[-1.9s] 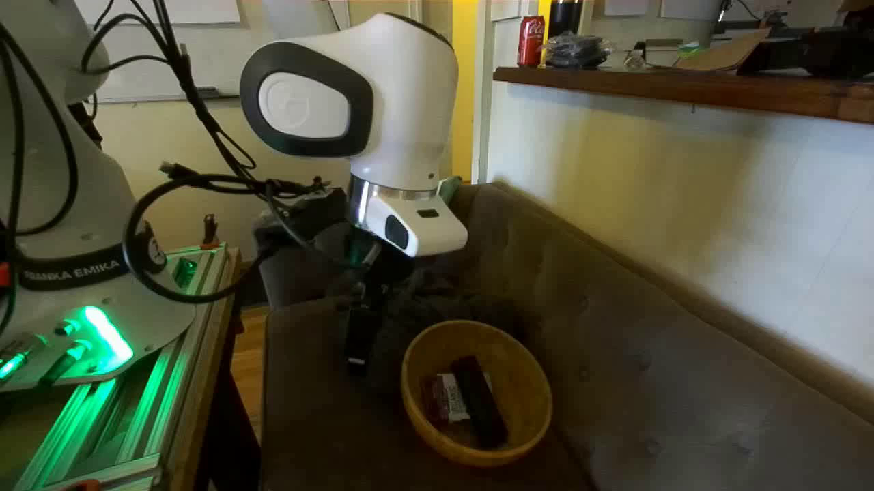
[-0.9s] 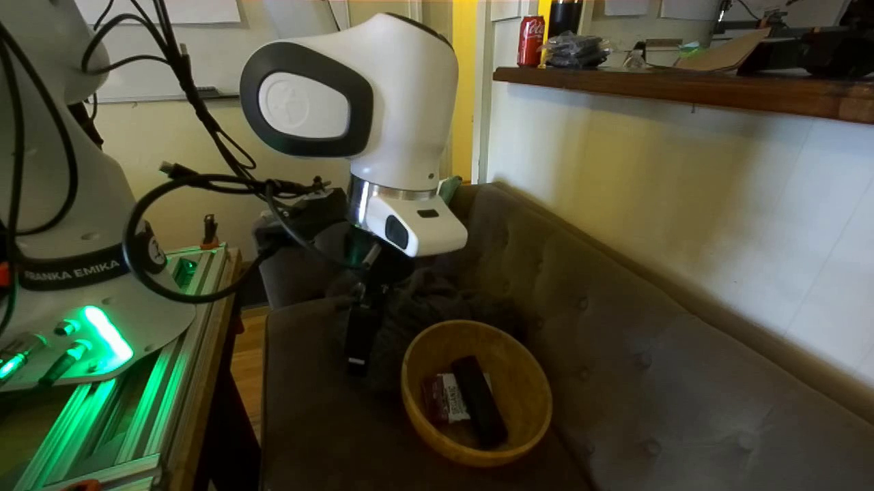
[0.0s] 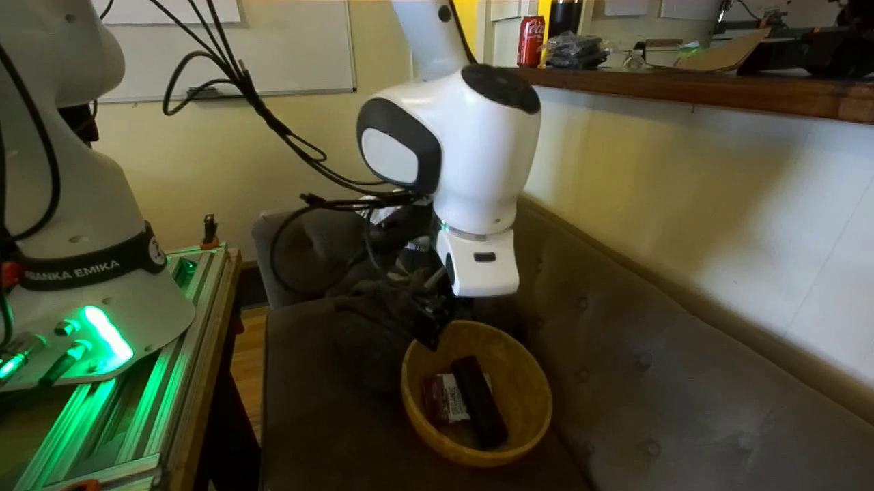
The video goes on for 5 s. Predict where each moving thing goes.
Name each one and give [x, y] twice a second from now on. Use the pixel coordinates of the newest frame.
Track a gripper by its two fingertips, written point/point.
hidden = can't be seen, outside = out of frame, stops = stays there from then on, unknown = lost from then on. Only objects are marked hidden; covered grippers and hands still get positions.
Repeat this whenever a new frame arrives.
wooden bowl: [477, 391] [477, 391] [477, 391] [477, 391] [477, 391] [477, 391] [477, 391] [487, 388] [500, 388] [510, 392] [516, 394]
black remote control: [479, 401] [479, 401] hidden hidden hidden hidden hidden hidden hidden hidden [522, 404]
red and white snack packet: [452, 397] [452, 397] [452, 397] hidden hidden hidden hidden hidden hidden hidden [490, 398]
gripper: [431, 346]/[463, 310] [428, 426]/[465, 387] [407, 448]/[441, 407] [402, 452]/[435, 411] [394, 463]/[425, 424] [406, 454]/[422, 432] [426, 450]/[432, 441] [434, 440]/[440, 431] [430, 437]/[437, 428] [437, 442]/[446, 433] [456, 441]/[465, 434]

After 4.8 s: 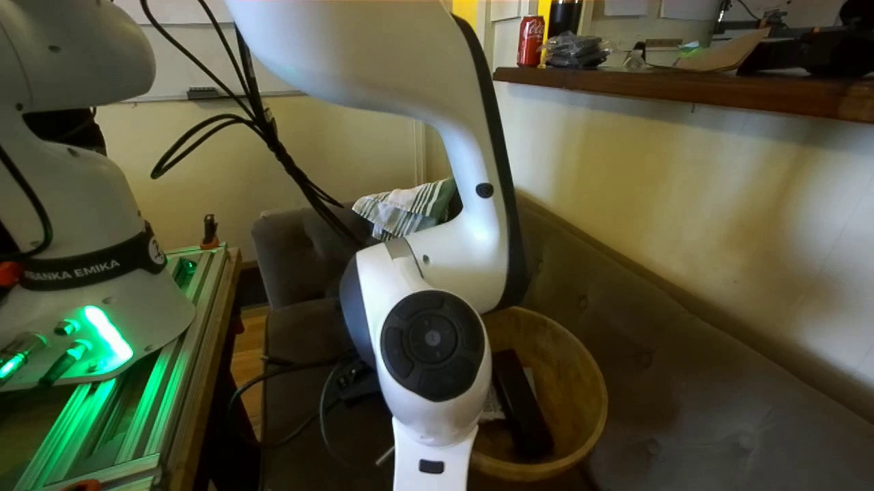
gripper: [434, 443]/[443, 435] [493, 461]/[504, 455] outside outside outside outside outside outside outside [398, 408]/[448, 390] [403, 395]/[451, 375]

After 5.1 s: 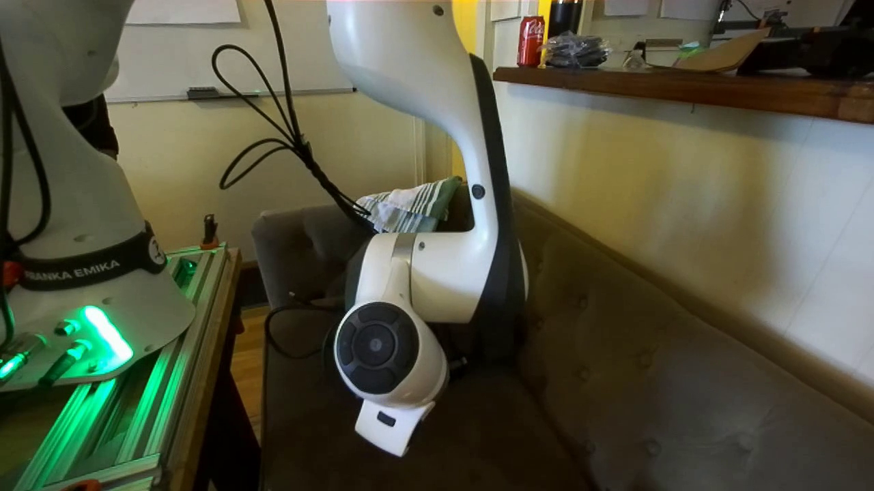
gripper: [405, 395]/[453, 376] [400, 370]/[441, 347] [370, 358]/[401, 327] [377, 354]/[403, 320] [389, 340]/[399, 302] [411, 312]/[412, 275] [409, 313]/[407, 278] [413, 315]/[411, 280] [417, 317]/[415, 282] [418, 321]/[414, 286] [416, 323]/[414, 301]

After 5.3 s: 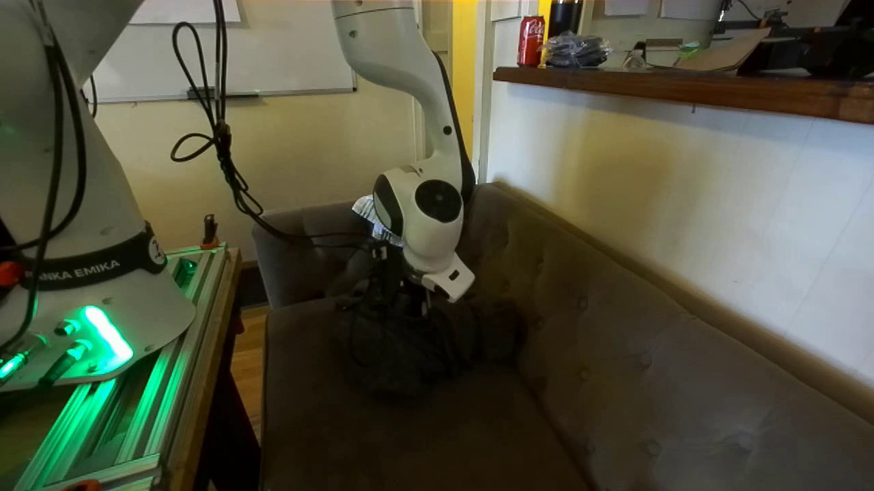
dark grey sweater: [423, 334] [427, 339] [439, 356] [449, 378] [454, 398] [465, 430] [467, 438] stops
gripper: [417, 317]/[416, 307] [436, 319]/[435, 316] [473, 321]/[473, 317] [475, 315]/[476, 311] [479, 353]/[480, 348] [523, 412]/[532, 391] [497, 414]/[525, 365] [406, 396]/[438, 354] [419, 372]/[432, 327] [424, 359]/[429, 313] [457, 321]/[447, 282]

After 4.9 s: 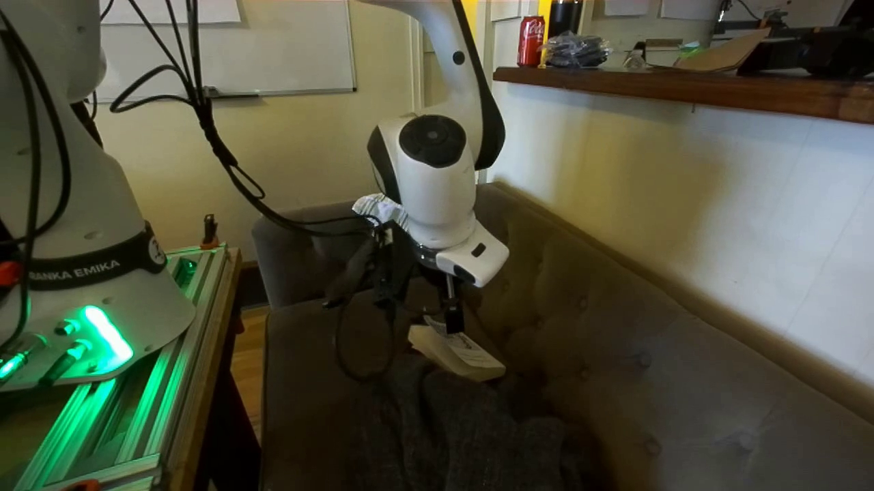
gripper: [452, 330]/[446, 288] [465, 344]/[453, 306] [485, 374]/[470, 336] [477, 395]/[461, 359] [465, 370]/[453, 332] [466, 368]/[456, 328] [481, 387]/[466, 350] [461, 382]/[451, 345] [452, 374]/[446, 335] [470, 386]/[462, 350] [496, 384]/[482, 354]

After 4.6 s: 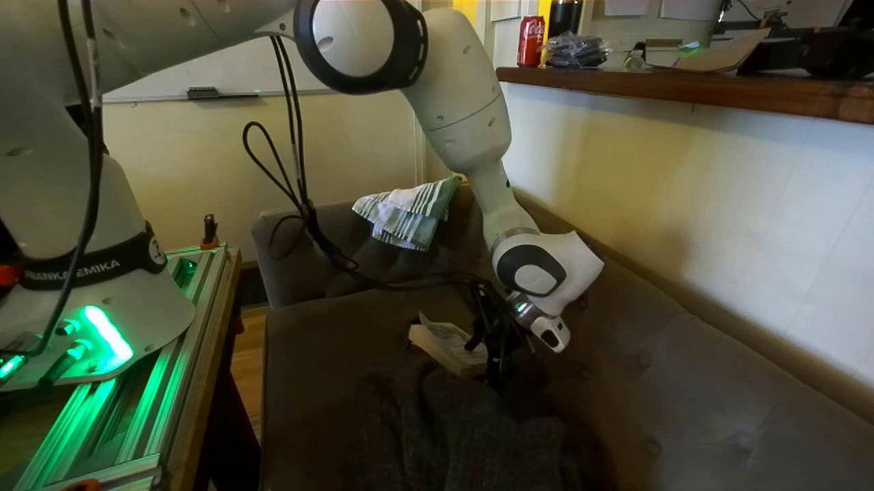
gripper: [477, 387]/[468, 352] [493, 387]/[479, 356] [473, 388]/[461, 357] [461, 377]/[450, 344] [460, 384]/[450, 350] [443, 368]/[435, 333] [458, 359]/[451, 323] [470, 359]/[457, 324] [487, 359]/[479, 326] [488, 390]/[489, 357] [464, 358]/[470, 325]

